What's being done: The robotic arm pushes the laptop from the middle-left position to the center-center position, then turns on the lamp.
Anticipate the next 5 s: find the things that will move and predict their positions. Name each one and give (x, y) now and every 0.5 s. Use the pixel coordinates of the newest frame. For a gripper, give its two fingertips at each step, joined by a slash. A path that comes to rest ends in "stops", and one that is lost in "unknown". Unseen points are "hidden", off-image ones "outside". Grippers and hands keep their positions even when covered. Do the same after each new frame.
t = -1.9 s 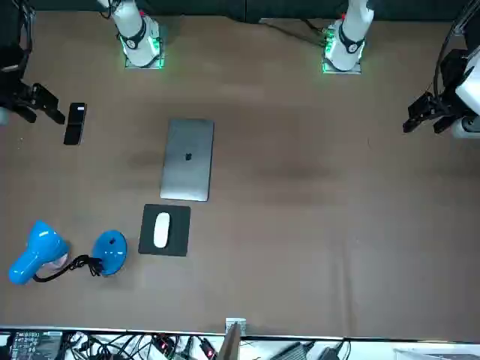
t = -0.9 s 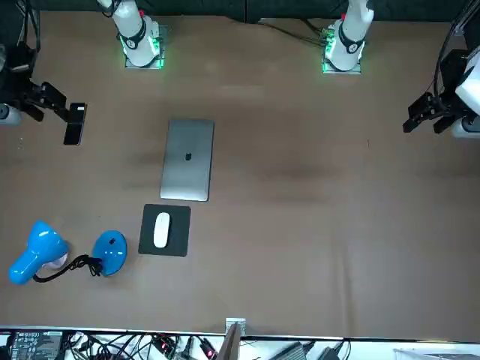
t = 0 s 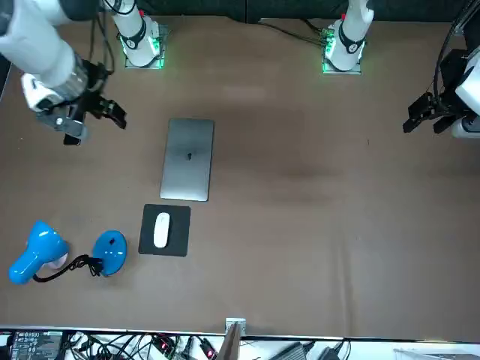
left gripper: (124, 128)/(101, 119) (152, 137)/(136, 130) (181, 146)/(171, 140) (201, 154)/(198, 152) (207, 159)/(204, 158) (211, 160)/(209, 160) stops

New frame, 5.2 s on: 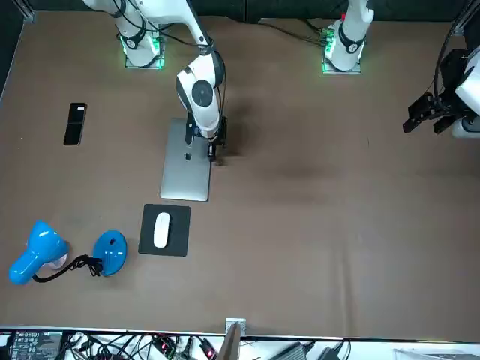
closed silver laptop: (187, 159) (187, 159) (187, 159) (185, 159) (180, 159) (174, 159) (168, 159) (161, 160) (155, 161) (148, 162) (144, 163)
left gripper: (213, 161)/(211, 160) (213, 162)/(211, 161) (213, 163)/(211, 162) (210, 164)/(209, 163) (204, 166)/(203, 165) (199, 165)/(197, 165) (193, 165)/(191, 164) (185, 166)/(183, 165) (178, 168)/(176, 166) (171, 168)/(169, 167) (167, 169)/(165, 168)

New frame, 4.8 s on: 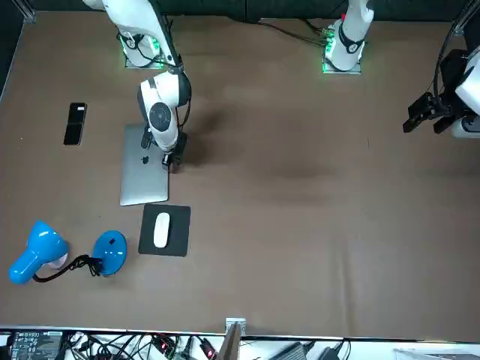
closed silver laptop: (145, 163) (143, 164) (142, 164) (140, 164) (138, 164) (136, 164) stops
left gripper: (168, 169)/(166, 167) (167, 172)/(165, 171) (166, 180)/(164, 179) (164, 184)/(161, 183) (161, 184)/(159, 183) (159, 184)/(157, 183) (157, 182)/(155, 181) (158, 178)/(155, 177) (162, 181)/(159, 180) (160, 188)/(158, 188) (151, 195)/(149, 195)

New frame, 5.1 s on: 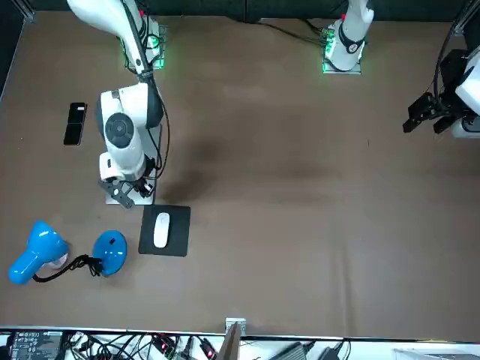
left gripper: (149, 196)/(146, 196) (133, 201)/(130, 201) (122, 209)/(119, 210) (120, 221)/(117, 222) (115, 231)/(112, 232) (114, 236)/(111, 237) (115, 238)/(112, 239) stops

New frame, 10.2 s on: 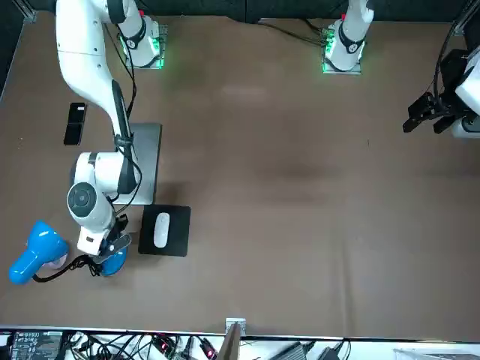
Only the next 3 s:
left gripper: (115, 238)/(113, 239) (108, 227)/(104, 228) (93, 206)/(82, 209) (76, 182)/(57, 186) (66, 156)/(37, 162) (65, 138)/(33, 142) (66, 128)/(35, 131)

